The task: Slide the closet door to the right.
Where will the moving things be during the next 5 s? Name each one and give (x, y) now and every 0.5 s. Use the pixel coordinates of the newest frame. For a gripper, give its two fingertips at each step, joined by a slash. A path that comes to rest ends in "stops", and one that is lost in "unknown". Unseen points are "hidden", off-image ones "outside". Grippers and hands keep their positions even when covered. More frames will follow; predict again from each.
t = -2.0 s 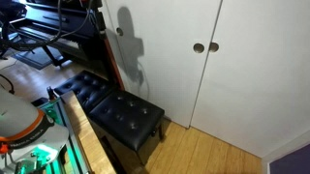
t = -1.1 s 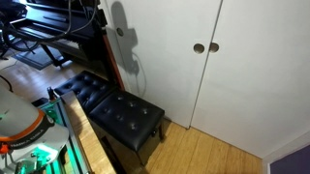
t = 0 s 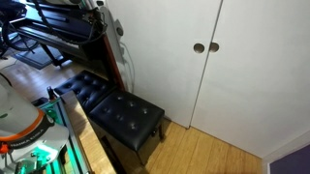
white sliding closet door: (163, 53) (163, 53) (163, 53) (163, 53) (163, 53) (163, 53) (163, 53) (165, 54) (174, 55) (190, 56) (203, 58)
gripper: (104, 37)/(104, 37) (105, 36)/(105, 36) (112, 37)/(112, 37) (117, 36)/(116, 36) (118, 34)/(118, 34) (122, 34)/(122, 34) (122, 34)/(122, 34) (123, 34)/(123, 34) (130, 36)/(130, 36) (141, 38)/(141, 38) (152, 41)/(152, 41)

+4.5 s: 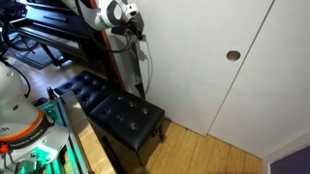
white sliding closet door: (191, 56) (204, 58) (217, 61) (229, 63) (232, 64) (232, 64) (232, 64) (232, 64) (232, 64) (235, 66) (239, 69)
gripper: (141, 38)/(141, 38) (153, 41)/(153, 41) (165, 44)/(165, 44) (181, 49)/(181, 49) (169, 49)/(169, 49) (161, 43)/(161, 43) (163, 38)/(163, 38) (165, 37)/(165, 37) (166, 37)/(166, 37) (168, 38)/(168, 38) (187, 45)/(186, 45)

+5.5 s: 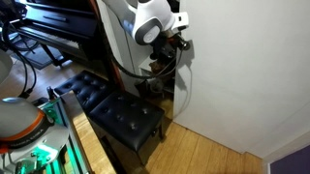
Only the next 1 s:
gripper: (182, 50)/(182, 50) (162, 52)/(157, 49) (139, 37)/(127, 31)

